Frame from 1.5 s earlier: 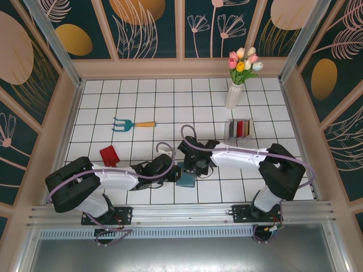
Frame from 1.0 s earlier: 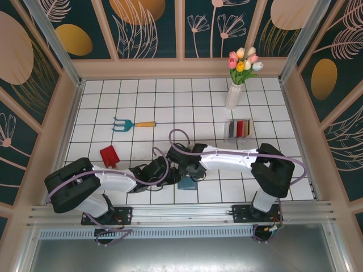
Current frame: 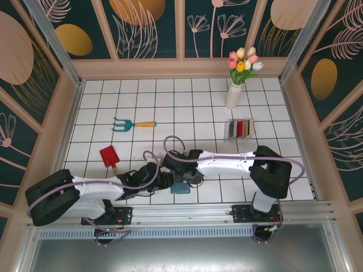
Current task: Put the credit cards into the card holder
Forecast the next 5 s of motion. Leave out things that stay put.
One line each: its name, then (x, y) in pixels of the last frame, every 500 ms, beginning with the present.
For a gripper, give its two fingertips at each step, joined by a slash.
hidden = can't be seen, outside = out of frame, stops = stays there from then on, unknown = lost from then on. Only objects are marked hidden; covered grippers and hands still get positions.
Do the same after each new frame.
robot's left gripper: (171, 180)/(174, 179) (158, 174)/(163, 172) (156, 175)/(161, 173) (155, 177)/(161, 175) (155, 177)/(161, 175) (155, 177)/(161, 175) (156, 178)/(163, 176) (157, 177)/(164, 176) (165, 178)/(172, 178) (169, 179)/(173, 179) (170, 179)/(174, 178)
robot's right gripper: (183, 177)/(192, 178) (180, 180)/(189, 180) (187, 178)/(187, 178) (184, 176)/(193, 176) (183, 178)/(191, 177) (190, 177)/(192, 177) (189, 177)/(193, 176) (189, 176)/(189, 176) (184, 175)/(184, 175) stops

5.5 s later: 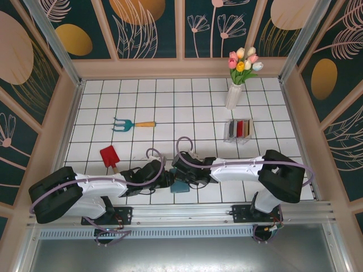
robot's left gripper: (170, 178)/(174, 178) (170, 179)/(172, 178) (166, 178)/(169, 178) (163, 177)/(167, 176) (163, 177)/(167, 176) (157, 177)/(160, 176) (157, 178)/(161, 176) (159, 178)/(164, 176) (143, 153)/(157, 149) (92, 137)/(111, 127) (95, 131)/(115, 126)
robot's right gripper: (181, 176)/(181, 176) (180, 178)/(181, 178) (179, 179)/(179, 179) (178, 177)/(178, 178) (175, 180)/(175, 180) (173, 181)/(174, 181) (171, 178)/(175, 178) (178, 175)/(180, 175) (219, 141)/(234, 147) (250, 135)/(270, 142) (245, 127)/(265, 130)

